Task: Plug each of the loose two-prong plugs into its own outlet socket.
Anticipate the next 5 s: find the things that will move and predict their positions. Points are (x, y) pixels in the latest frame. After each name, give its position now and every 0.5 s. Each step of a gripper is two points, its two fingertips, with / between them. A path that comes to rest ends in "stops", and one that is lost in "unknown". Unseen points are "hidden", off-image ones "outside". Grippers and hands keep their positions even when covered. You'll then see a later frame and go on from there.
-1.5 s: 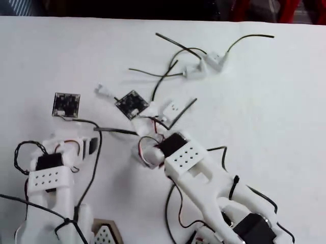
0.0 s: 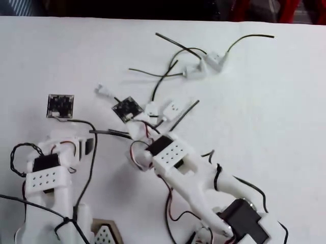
white two-prong plug with black cord: hidden hidden hidden (182, 172) (182, 172) (182, 172) hidden hidden (186, 165) (192, 155) (192, 155)
right gripper: (143, 143)/(149, 136) (167, 124)/(174, 118) (192, 105)/(200, 101) (202, 94)/(211, 90) (192, 94)/(201, 89) (173, 119)/(187, 113) (171, 154)/(186, 146) (171, 174)/(186, 166) (186, 159)/(200, 157) (202, 144)/(213, 145) (190, 157)/(196, 147)

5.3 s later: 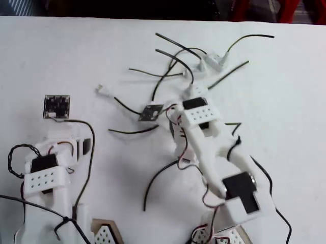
white two-prong plug with black cord: (192, 155) (189, 157) (191, 147) (185, 146) (181, 145) (180, 146) (178, 146) (178, 147) (176, 149) (175, 150) hidden
right gripper: (185, 162)/(190, 149) (186, 162)/(190, 151) (189, 154)/(193, 143) (183, 154)/(189, 143) (180, 154)/(186, 142) (179, 151)/(184, 141) (180, 152)/(183, 142) (180, 157)/(184, 146) (179, 159)/(183, 149) (178, 162)/(182, 151) (171, 127)/(180, 123)

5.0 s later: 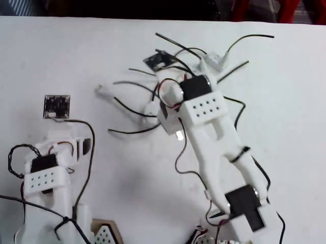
white two-prong plug with black cord: hidden (157, 126) (148, 135) (148, 143) (160, 138) (176, 130) (198, 116) (218, 102) (224, 100) (227, 99) (227, 99)
left gripper: (86, 148)/(90, 141) (86, 148)/(90, 141) (100, 119)/(104, 116) (132, 120)/(136, 121) (135, 123)/(139, 125) (130, 124)/(134, 126) (139, 115)/(144, 118) (147, 107)/(155, 111) (156, 110)/(167, 116) (159, 112)/(171, 120) (153, 115)/(165, 123)
right gripper: (171, 127)/(180, 123) (157, 133)/(166, 128) (143, 137)/(154, 132) (141, 141)/(151, 138) (152, 134)/(163, 132) (166, 123)/(177, 122) (190, 109)/(201, 112) (213, 97)/(223, 103) (220, 95)/(229, 101) (224, 95)/(233, 100) (224, 95)/(233, 100)

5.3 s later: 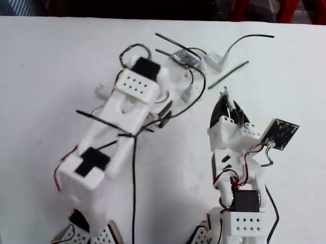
white two-prong plug with black cord: (227, 99) (225, 99) (224, 99) (222, 99) (219, 100) stops
left gripper: (149, 119)/(161, 127) (137, 131)/(149, 142) (130, 142)/(142, 155) (134, 146)/(146, 159) (133, 138)/(145, 149) (126, 132)/(138, 143) (130, 137)/(142, 148) (137, 144)/(148, 157) (132, 136)/(143, 146) (125, 132)/(137, 143) (126, 137)/(136, 150)
right gripper: (224, 95)/(233, 100) (222, 94)/(231, 100) (221, 94)/(230, 100) (219, 94)/(228, 100) (215, 95)/(225, 101) stops

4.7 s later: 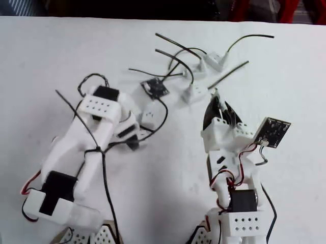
white two-prong plug with black cord: (219, 100) (219, 100) (219, 100) (218, 100) (205, 108) (175, 121) (159, 124) hidden hidden hidden hidden
left gripper: (124, 136)/(135, 149) (127, 137)/(137, 151) (128, 137)/(138, 149) (132, 135)/(143, 146) (125, 131)/(136, 137) (99, 135)/(106, 134) (83, 148)/(88, 142) (83, 149)/(88, 143) (84, 151)/(88, 145) stops
right gripper: (215, 96)/(225, 101) (215, 96)/(225, 101) (215, 96)/(225, 101) (214, 96)/(224, 101) (199, 103)/(209, 106) (166, 119)/(177, 116) (148, 128)/(158, 121) (146, 131)/(155, 124) (144, 134)/(151, 128) stops

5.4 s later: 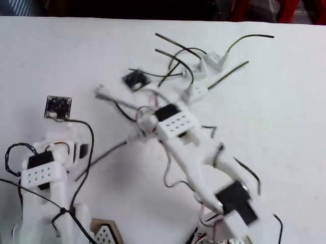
white two-prong plug with black cord: (192, 89) hidden hidden hidden (225, 103) hidden (225, 103) stops
white outlet socket with black cord: (196, 94) (196, 94) (199, 93) (207, 96) (214, 100) stops
white outlet socket with black cord: (139, 133) (165, 93) (188, 67) (205, 71) (215, 78) (214, 78) (215, 78) (216, 78) (217, 78) (219, 79) (221, 80)
left gripper: (84, 152)/(88, 146) (84, 152)/(88, 146) (84, 152)/(88, 146) (84, 152)/(88, 146) (86, 150)/(90, 144) (118, 117)/(128, 120) (141, 107)/(156, 113) (143, 103)/(155, 108) (143, 104)/(152, 108) (135, 123)/(143, 128) (126, 142)/(134, 149)
right gripper: (144, 129)/(151, 123) (175, 96)/(183, 94) (200, 75)/(208, 76) (215, 74)/(223, 77) (225, 79)/(233, 81) (210, 90)/(220, 91) (222, 90)/(231, 91) stops

